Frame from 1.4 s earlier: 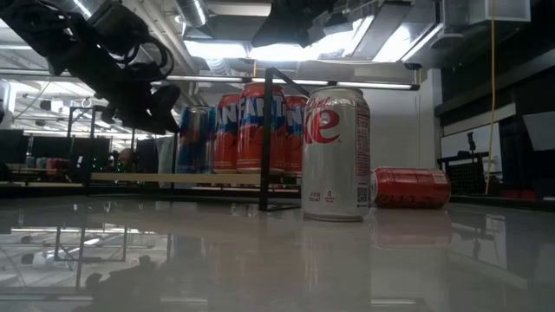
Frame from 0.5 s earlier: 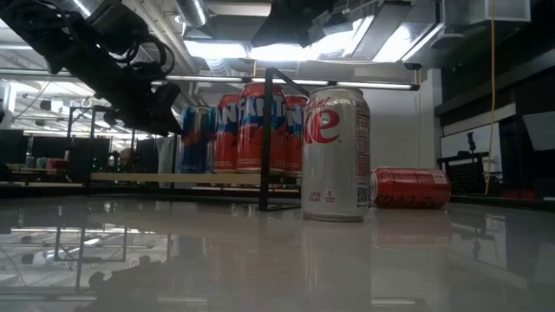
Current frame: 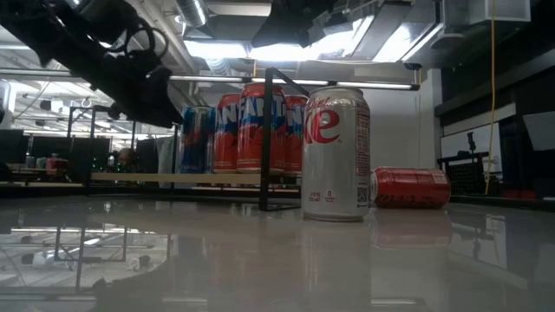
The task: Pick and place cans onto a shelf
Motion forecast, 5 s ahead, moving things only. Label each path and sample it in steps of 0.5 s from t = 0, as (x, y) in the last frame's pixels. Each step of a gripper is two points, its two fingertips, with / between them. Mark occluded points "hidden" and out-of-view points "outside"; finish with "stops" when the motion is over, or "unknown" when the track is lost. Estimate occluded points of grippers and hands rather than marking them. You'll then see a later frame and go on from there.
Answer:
robot's left gripper: (173, 126)/(183, 122) (162, 122)/(167, 110) (153, 120)/(153, 104) (152, 119)/(152, 103) (153, 119)/(152, 103) (158, 114)/(159, 97) (156, 123)/(157, 94) (155, 124)/(158, 92) (173, 102)/(180, 64) (163, 66)/(171, 8) (111, 23)/outside
robot's right gripper: (253, 45)/(253, 45) (253, 45)/(253, 45) (248, 38)/(256, 51) (247, 35)/(258, 53) (249, 39)/(260, 55) (250, 39)/(260, 56) (250, 39)/(260, 56) (307, 42)/(309, 48) (328, 45)/(325, 59) (309, 33)/(309, 48) (315, 38)/(313, 52)

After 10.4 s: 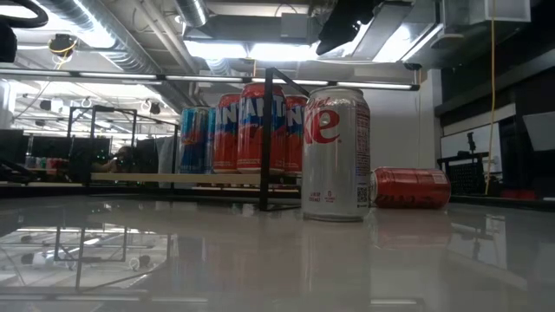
red Coca-Cola Zero can: hidden hidden (30, 146) (101, 104) (157, 72) (155, 77) (159, 88) (165, 103) (163, 111) (165, 114) (173, 110)
robot's left gripper: outside outside outside/(57, 164) (151, 109)/(192, 87) (161, 61)/(194, 49) (159, 42)/(186, 33) (153, 92)/(180, 85) (164, 99)/(192, 92) (168, 110)/(196, 105) (164, 104)/(186, 106) (189, 104)/(203, 95)
robot's right gripper: (319, 40)/(316, 54) (319, 40)/(316, 54) (319, 40)/(316, 54) (319, 40)/(316, 54) (316, 38)/(314, 52) (311, 34)/(310, 48) (272, 19)/(274, 35) (261, 15)/(264, 30) stops

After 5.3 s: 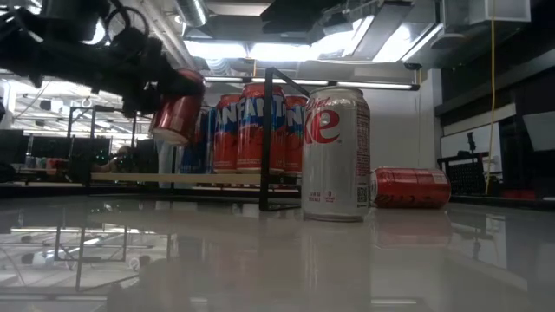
red Coca-Cola Zero can: (178, 107) (182, 119) (190, 129) (197, 134) stops
robot's left gripper: (189, 104)/(200, 90) (189, 111)/(203, 100) (199, 126)/(216, 118) (205, 131)/(225, 125) (205, 132)/(225, 125) (205, 131)/(225, 125) (207, 117)/(227, 105) (206, 86)/(225, 72) (191, 49)/(209, 33) (181, 59)/(191, 39) (160, 104)/(174, 93)
robot's right gripper: (261, 19)/(263, 31) (240, 28)/(244, 39) (238, 31)/(242, 42) (238, 32)/(243, 42) (238, 31)/(243, 42) (238, 31)/(243, 42) (238, 31)/(243, 42) (238, 32)/(243, 43) (234, 28)/(240, 44) (208, 38)/(219, 53) (200, 68)/(216, 75)

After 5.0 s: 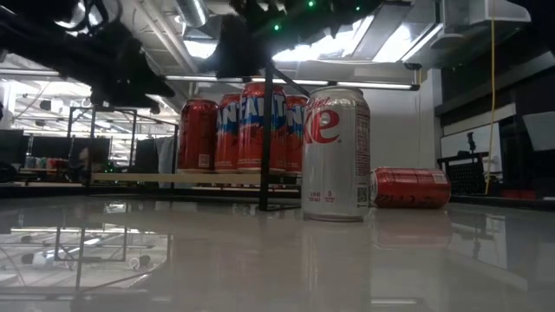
robot's left gripper: (160, 104)/(174, 93) (158, 126)/(178, 118) (167, 130)/(186, 121) (169, 129)/(187, 119) (166, 127)/(185, 119) (166, 116)/(184, 110) (171, 92)/(181, 76) stops
robot's right gripper: (200, 68)/(216, 75) (198, 82)/(215, 87) (205, 91)/(222, 92) (212, 97)/(230, 96) (212, 95)/(229, 94) (241, 40)/(252, 43) (341, 12)/(340, 27) (415, 90)/(407, 101) (405, 150)/(396, 155) (411, 186)/(400, 187) (413, 192)/(400, 192)

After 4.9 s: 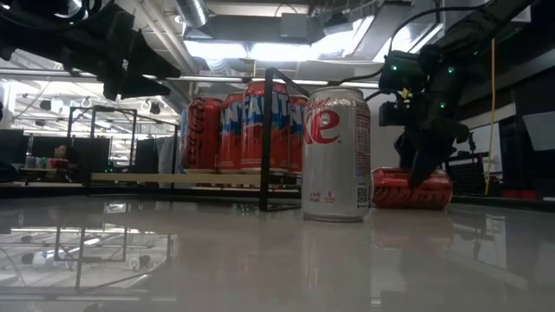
red Coca-Cola Zero can: (412, 188) (415, 188) (415, 188) (415, 188) (412, 188) (402, 169) (373, 112) (331, 36) hidden hidden hidden
robot's left gripper: (171, 91)/(181, 74) (171, 91)/(181, 74) (171, 91)/(181, 74) (171, 91)/(181, 74) (172, 91)/(181, 72) (173, 88)/(182, 66) (173, 88)/(182, 66) (182, 57)/(184, 26) (184, 4)/outside outside outside
robot's right gripper: (412, 192)/(400, 191) (420, 192)/(405, 194) (417, 191)/(402, 192) (418, 192)/(402, 193) (416, 194)/(406, 195) (400, 178)/(392, 182) (394, 127)/(386, 132) (339, 31)/(331, 51) outside outside outside

